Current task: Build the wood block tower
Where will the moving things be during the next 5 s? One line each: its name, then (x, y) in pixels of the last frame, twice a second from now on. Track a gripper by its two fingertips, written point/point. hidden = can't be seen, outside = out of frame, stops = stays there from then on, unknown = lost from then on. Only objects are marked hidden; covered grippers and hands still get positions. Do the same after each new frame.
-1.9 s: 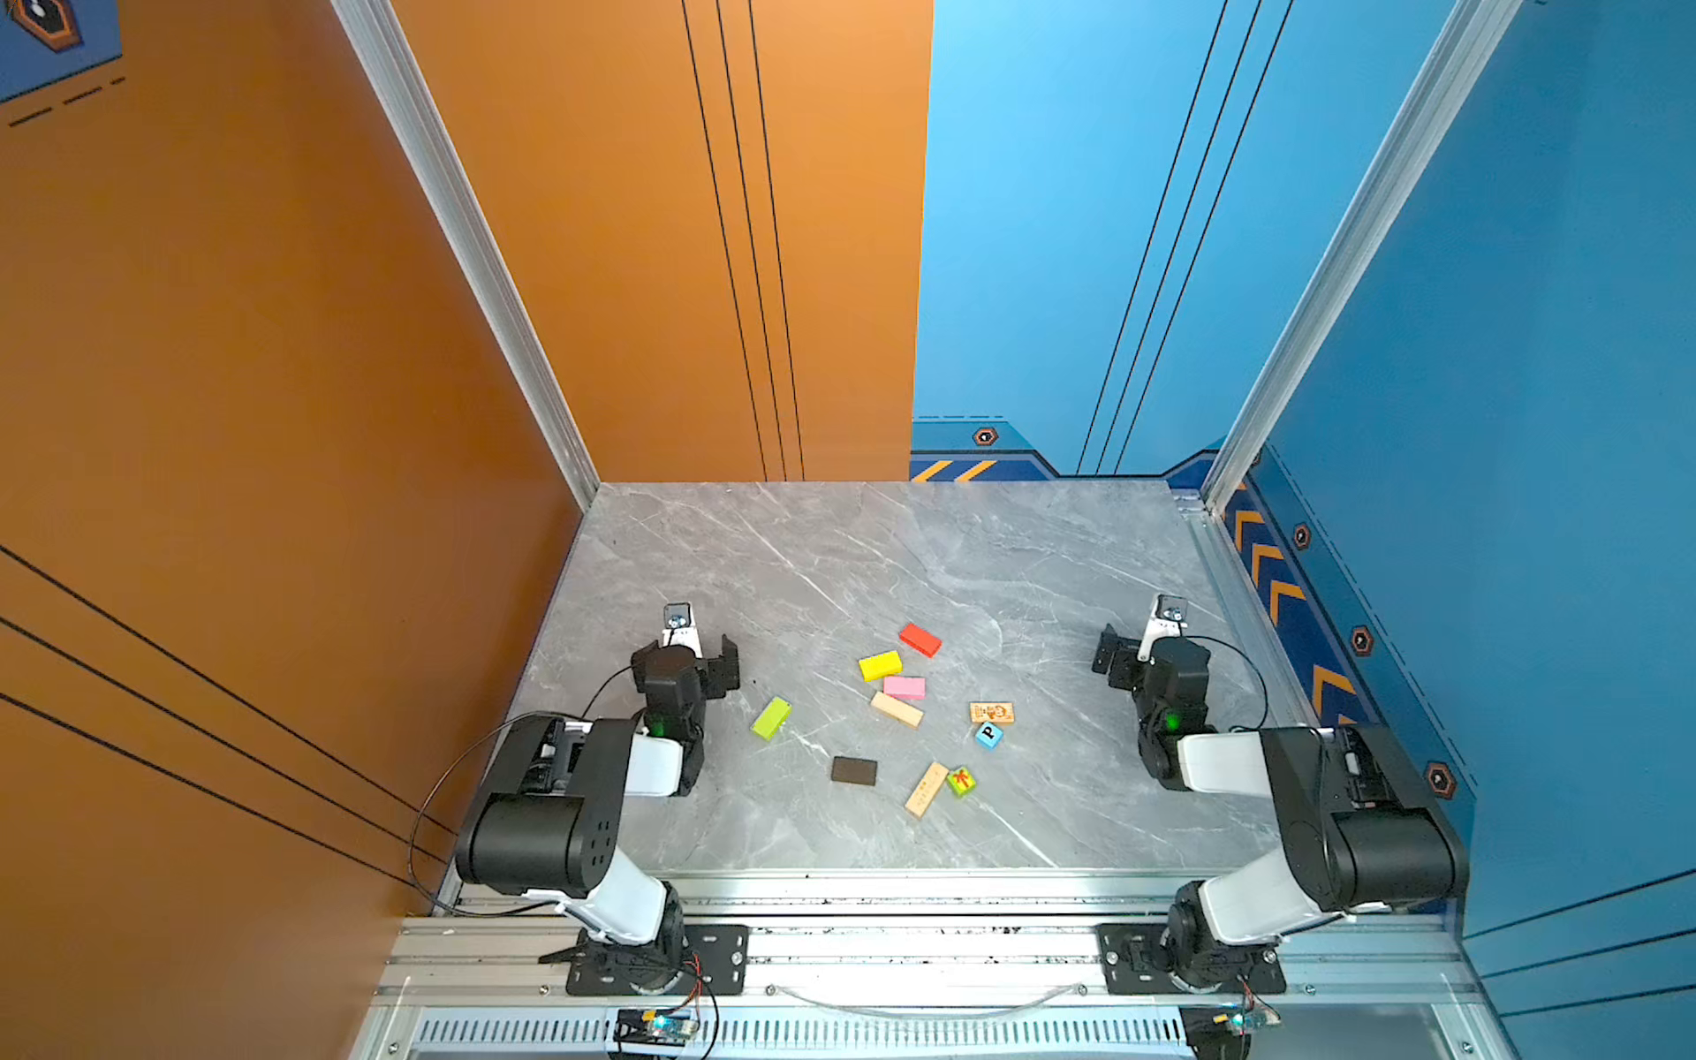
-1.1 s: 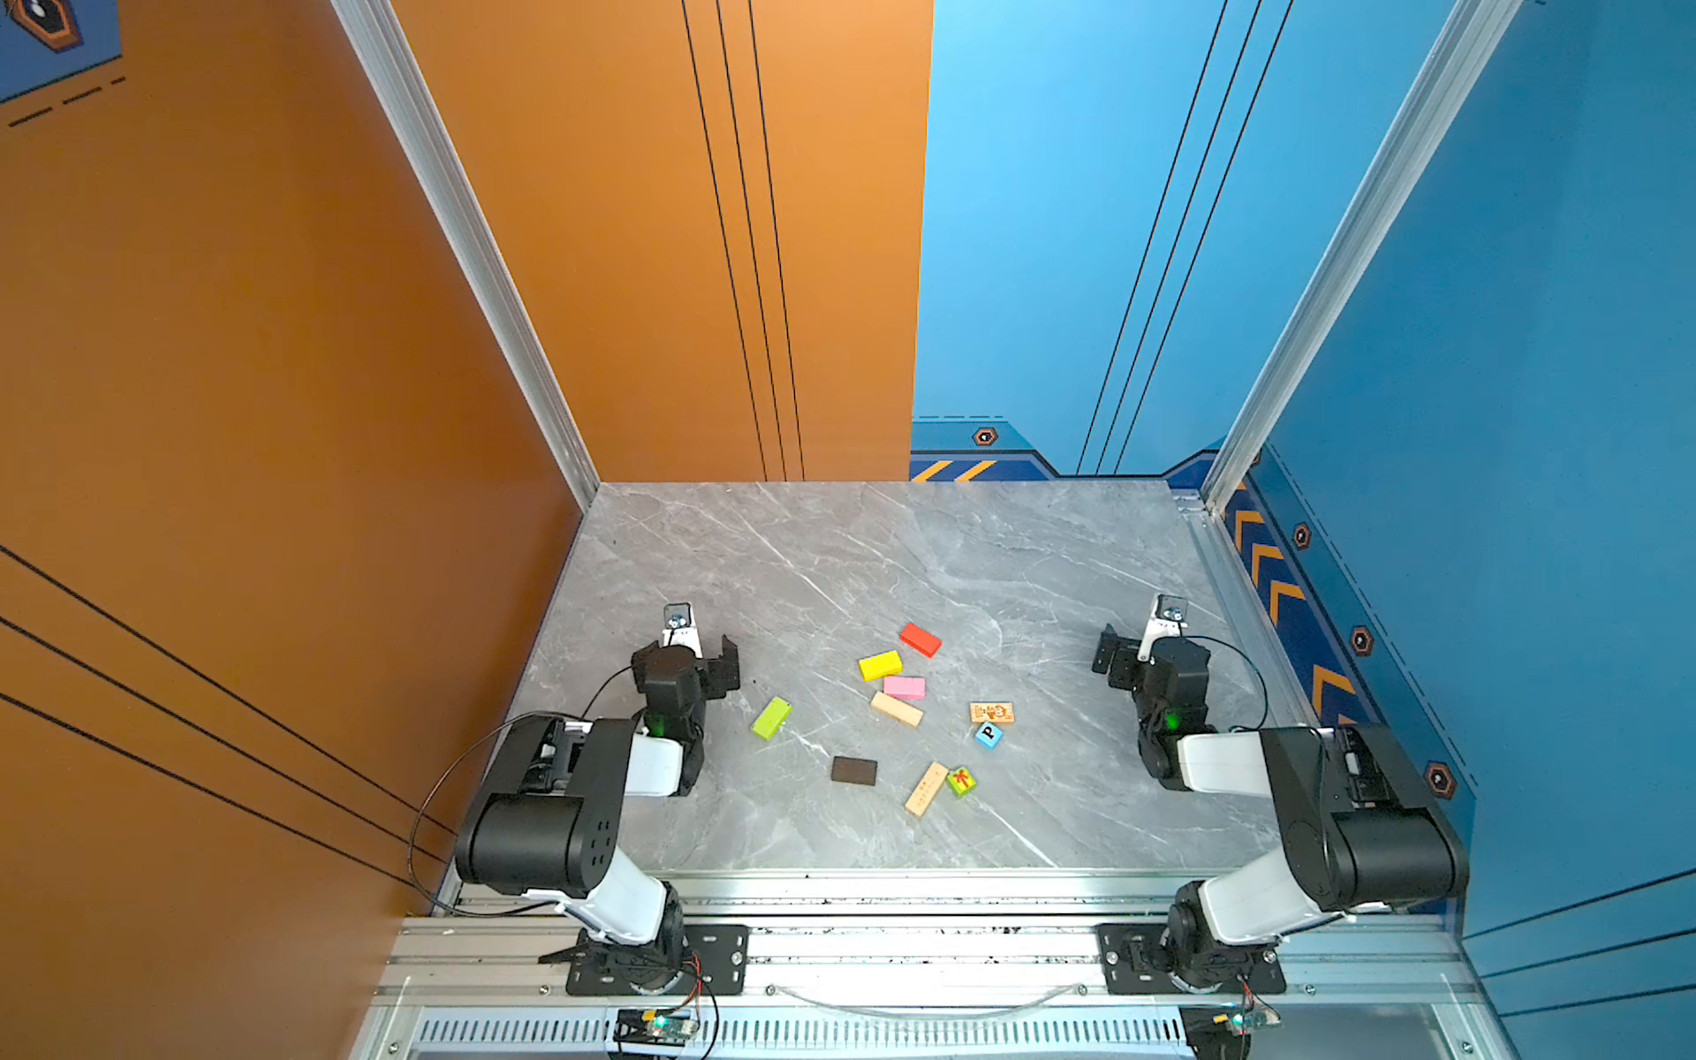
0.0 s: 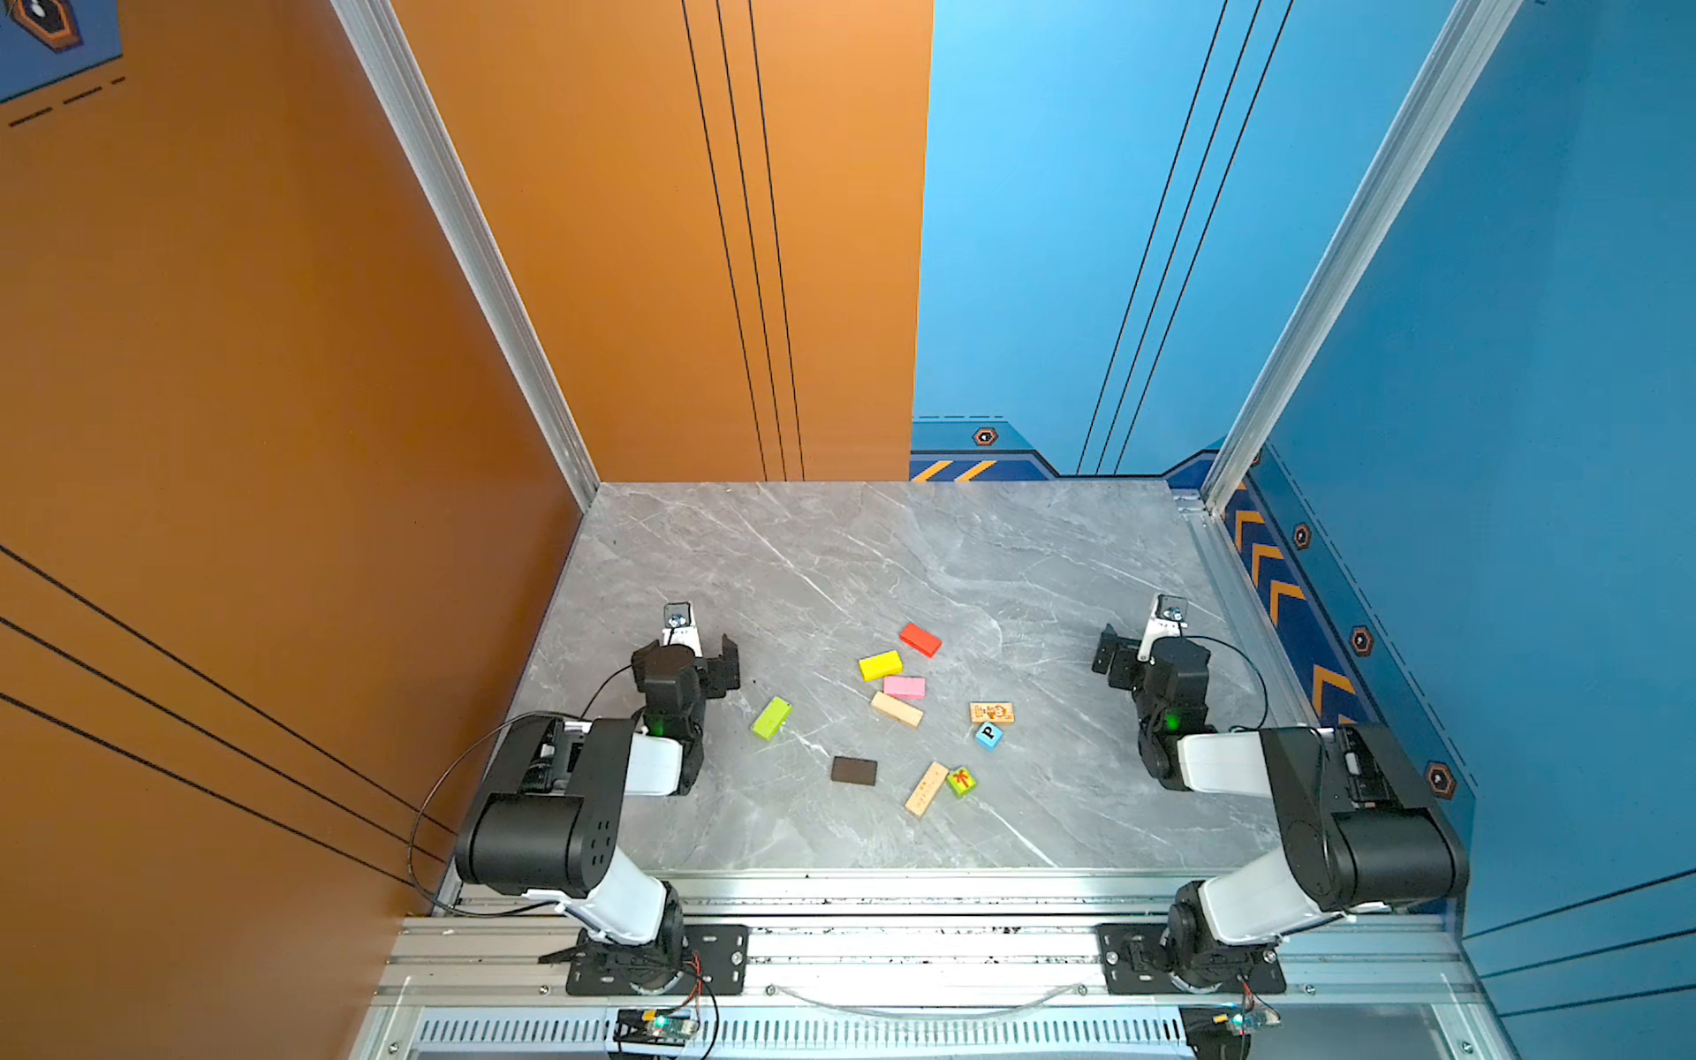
robot's left gripper: (661, 643)/(725, 638) (665, 642)/(729, 639) (675, 599)/(742, 601) (723, 591)/(793, 600) (770, 625)/(841, 642) (807, 670)/(876, 700) (820, 689)/(890, 721) (803, 715)/(874, 741) (800, 724)/(870, 748) (791, 725)/(862, 747) (786, 722)/(856, 741)
robot's right gripper: (1109, 629)/(1174, 641) (1109, 629)/(1175, 641) (1126, 589)/(1197, 605) (1128, 602)/(1202, 621) (1113, 617)/(1188, 634) (1100, 618)/(1176, 635) (1084, 624)/(1158, 642) (1017, 625)/(1084, 638) (919, 623)/(972, 625) (895, 640)/(948, 638) (900, 637)/(947, 635)

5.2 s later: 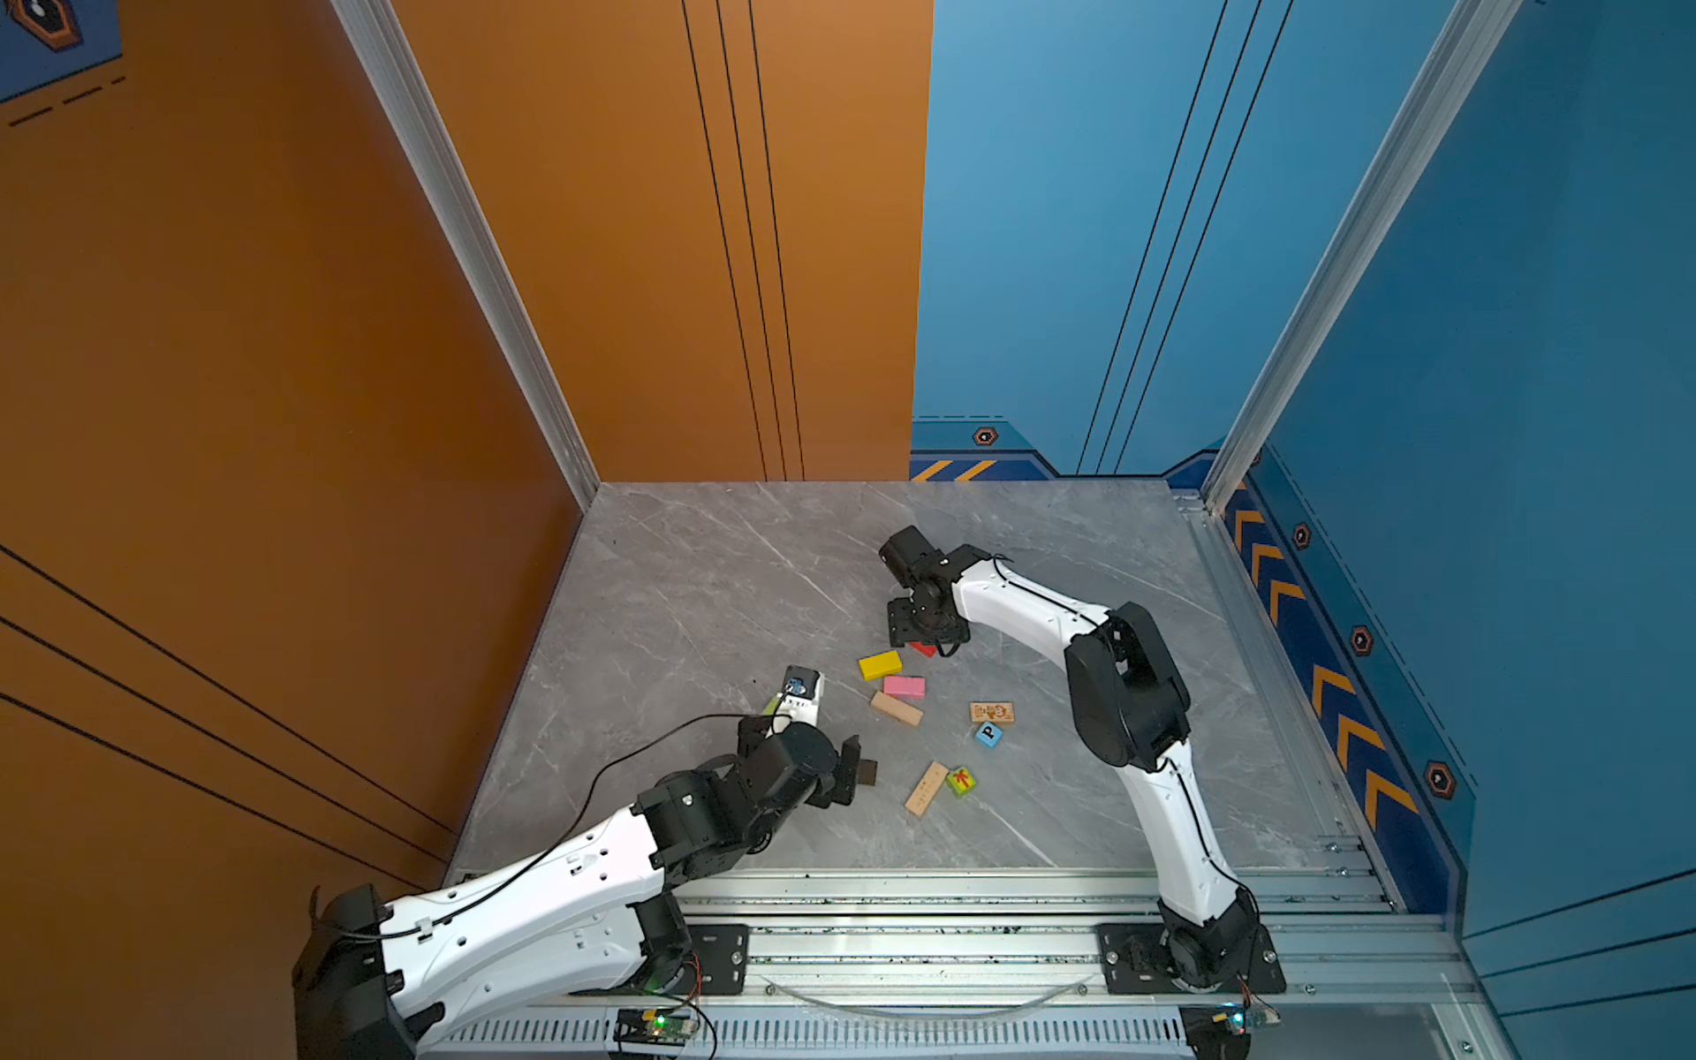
robot's left gripper: (785, 722)/(855, 741) (789, 725)/(858, 745) (795, 716)/(863, 737) (800, 715)/(868, 737) (790, 715)/(859, 737) (818, 748)/(885, 778) (828, 784)/(896, 821) (784, 760)/(855, 777) (761, 752)/(831, 761) stops
robot's right gripper: (900, 637)/(943, 635) (909, 643)/(940, 641) (931, 635)/(952, 635) (935, 634)/(955, 636) (926, 636)/(968, 639) (969, 674)/(1026, 675) (968, 712)/(1026, 711) (881, 672)/(935, 666) (850, 671)/(901, 661) (871, 673)/(907, 667) (884, 667)/(930, 667)

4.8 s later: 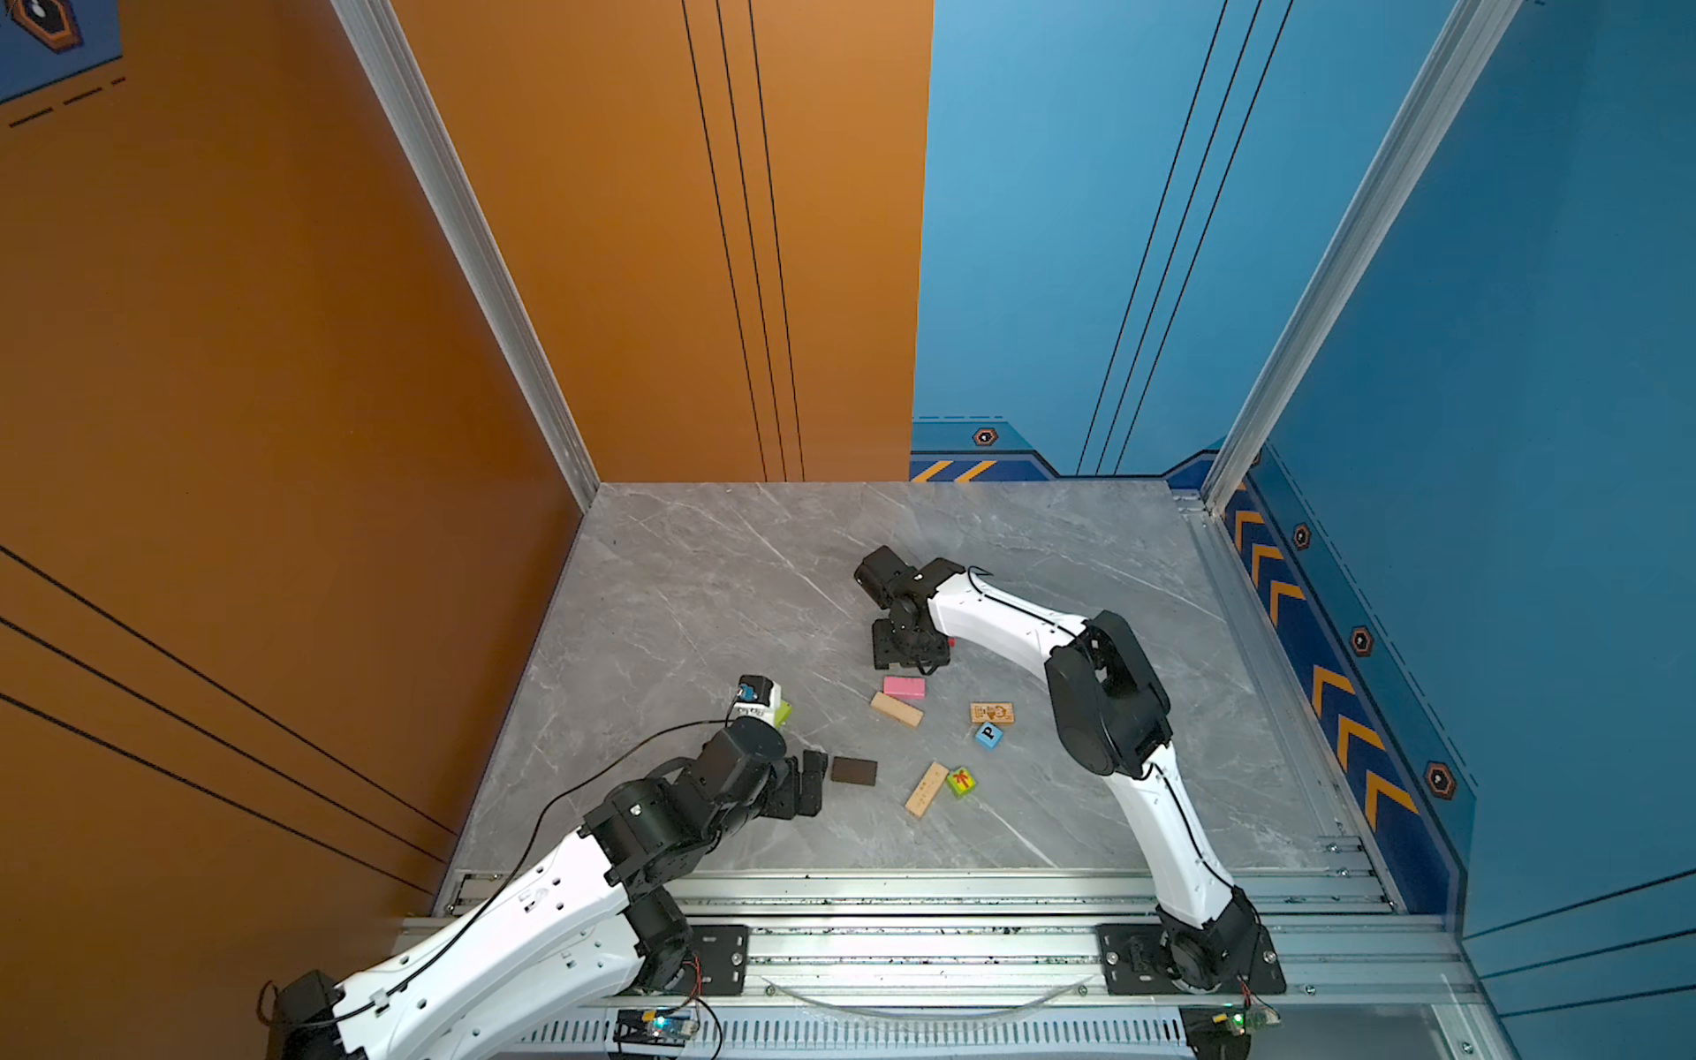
robot's left gripper: (757, 752)/(825, 760) (762, 748)/(829, 755) (761, 745)/(829, 753) (760, 745)/(828, 752) (764, 738)/(832, 746) (767, 734)/(834, 741) (753, 748)/(822, 752) (752, 749)/(821, 753) (745, 743)/(814, 745) (763, 722)/(831, 725) (803, 735)/(870, 749)
robot's right gripper: (885, 662)/(925, 660) (866, 681)/(913, 680) (849, 654)/(895, 656) (847, 655)/(894, 656) (842, 655)/(891, 654) (852, 673)/(902, 669) (856, 672)/(905, 669) (850, 676)/(899, 673) (839, 651)/(887, 651) (853, 611)/(902, 608) (876, 629)/(924, 620)

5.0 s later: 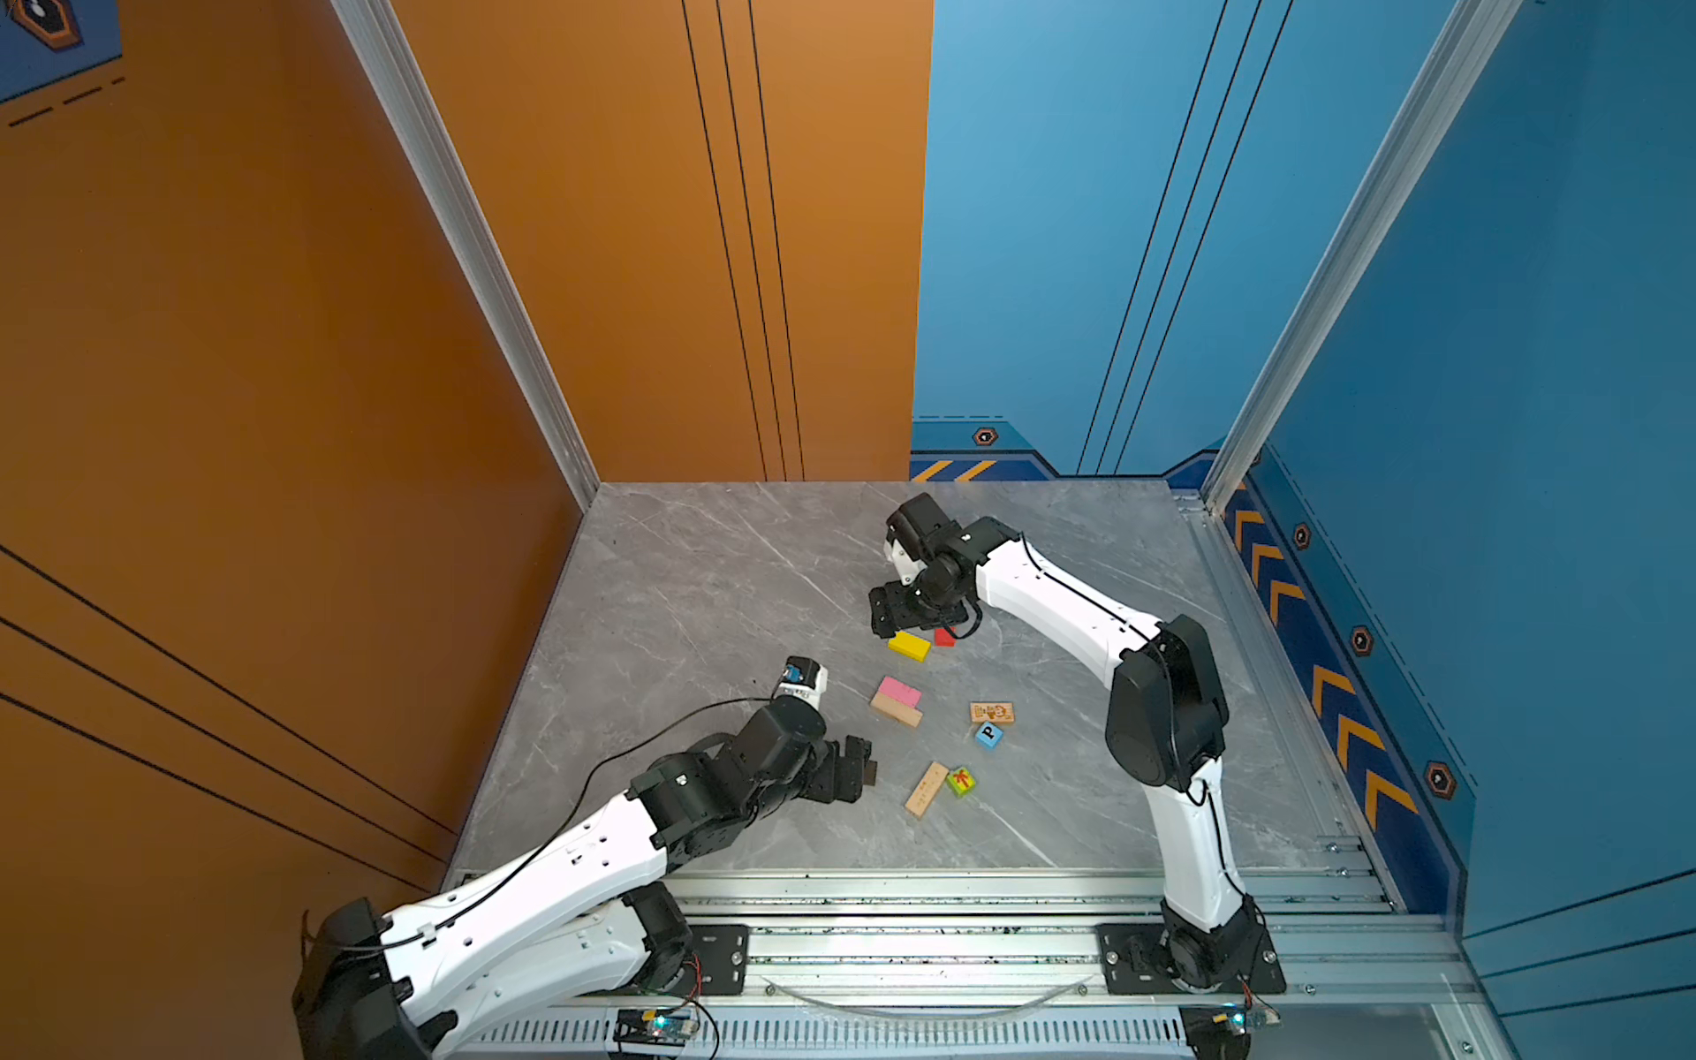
robot's left gripper: (803, 735)/(870, 749) (803, 735)/(871, 748) (797, 729)/(865, 742) (795, 731)/(863, 744) (786, 733)/(853, 744) (775, 740)/(842, 750) (766, 738)/(833, 747) (761, 737)/(829, 744) stops

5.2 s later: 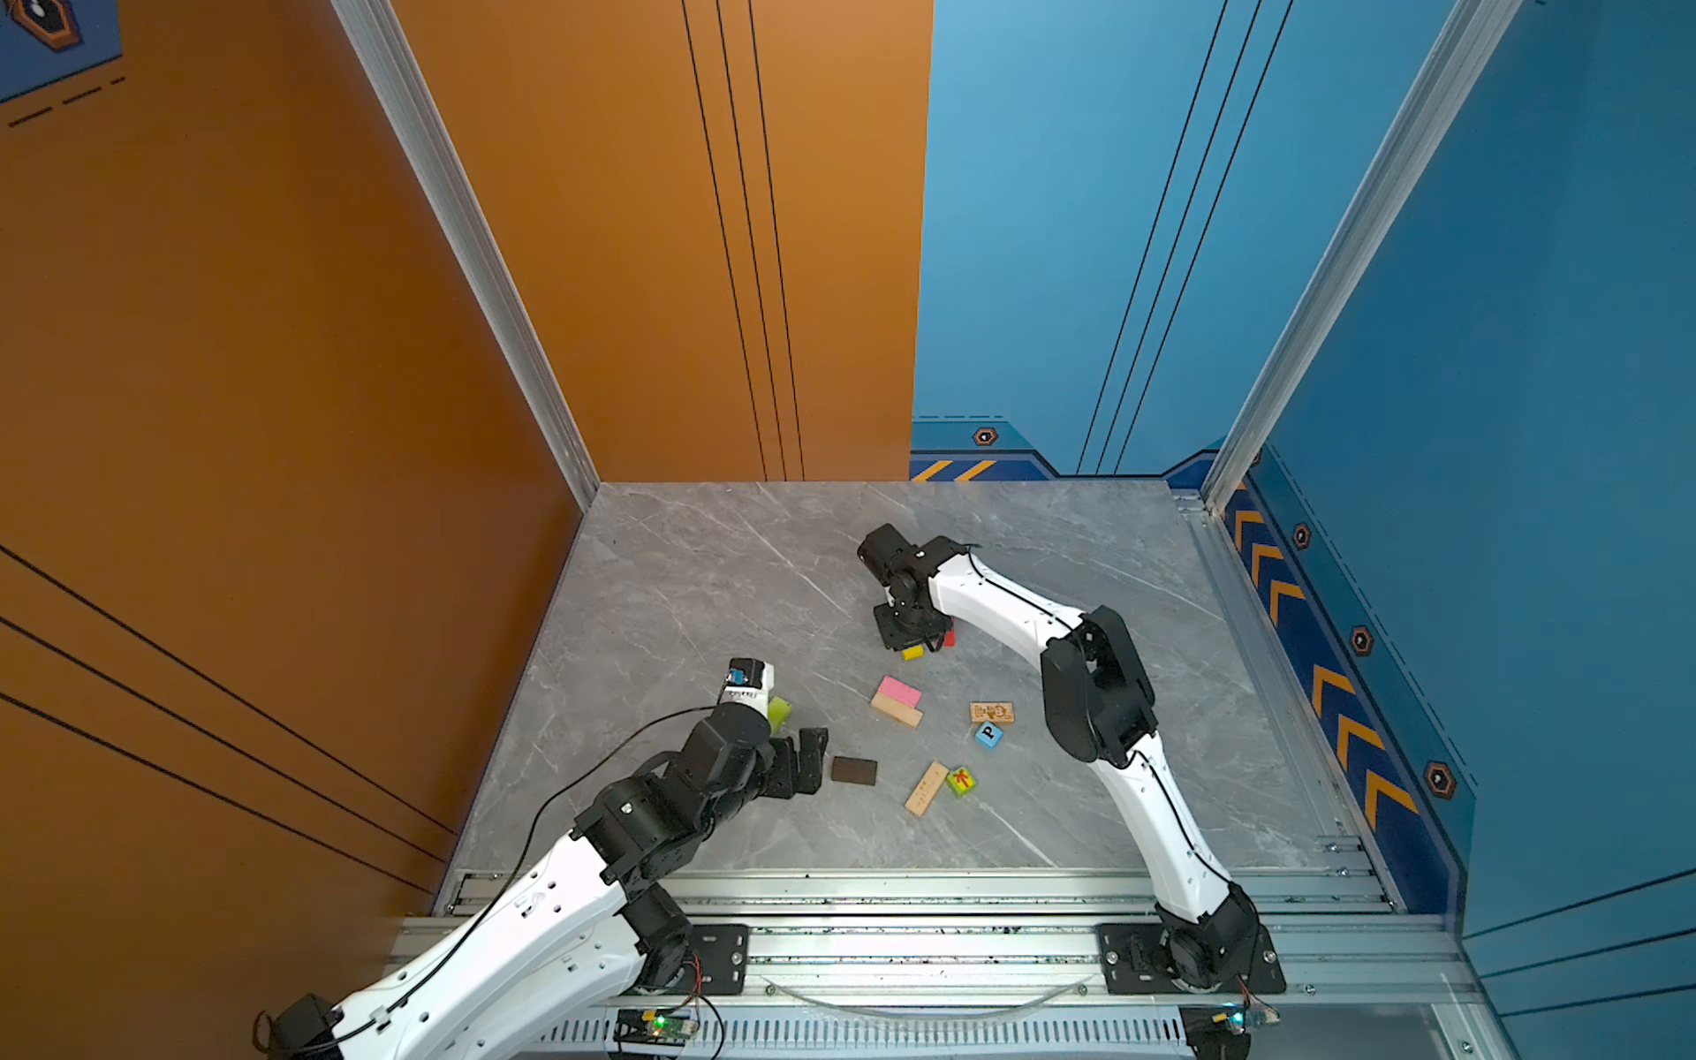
robot's right gripper: (899, 641)/(916, 636) (902, 619)/(921, 615) (903, 624)/(922, 620) (895, 637)/(936, 628) (894, 603)/(955, 592) (905, 625)/(964, 620) (909, 626)/(966, 625) (901, 629)/(956, 630) (890, 624)/(945, 623) (892, 625)/(943, 622) (906, 626)/(941, 624)

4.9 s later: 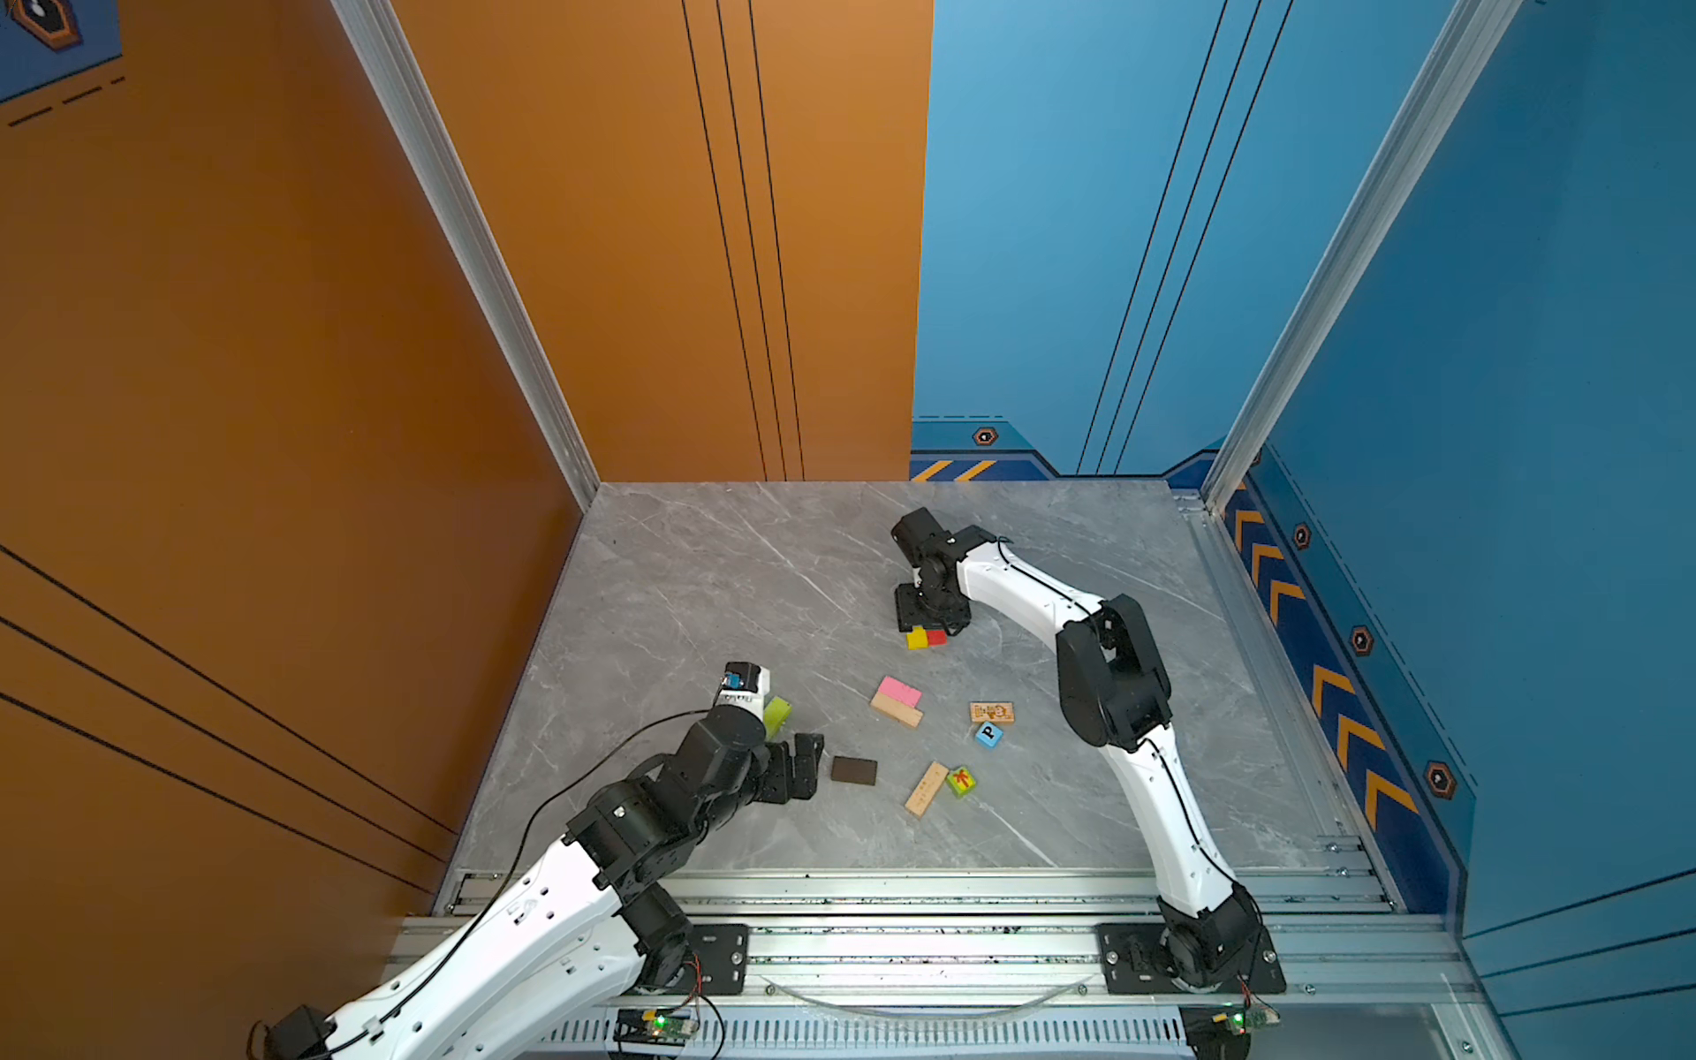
robot's left gripper: (753, 735)/(821, 741) (752, 736)/(820, 741) (764, 738)/(832, 748) (806, 765)/(874, 798) (813, 787)/(883, 826) (816, 778)/(885, 814) (826, 768)/(891, 802) (828, 766)/(892, 799) (824, 757)/(887, 787) (798, 767)/(861, 792) (774, 772)/(839, 789)
robot's right gripper: (905, 626)/(940, 624) (901, 626)/(951, 625) (908, 624)/(968, 622) (961, 665)/(1027, 662) (979, 707)/(1048, 705) (973, 714)/(1036, 712) (969, 708)/(1025, 708) (966, 712)/(1017, 713) (959, 705)/(1012, 706) (909, 685)/(968, 682) (882, 679)/(940, 690)

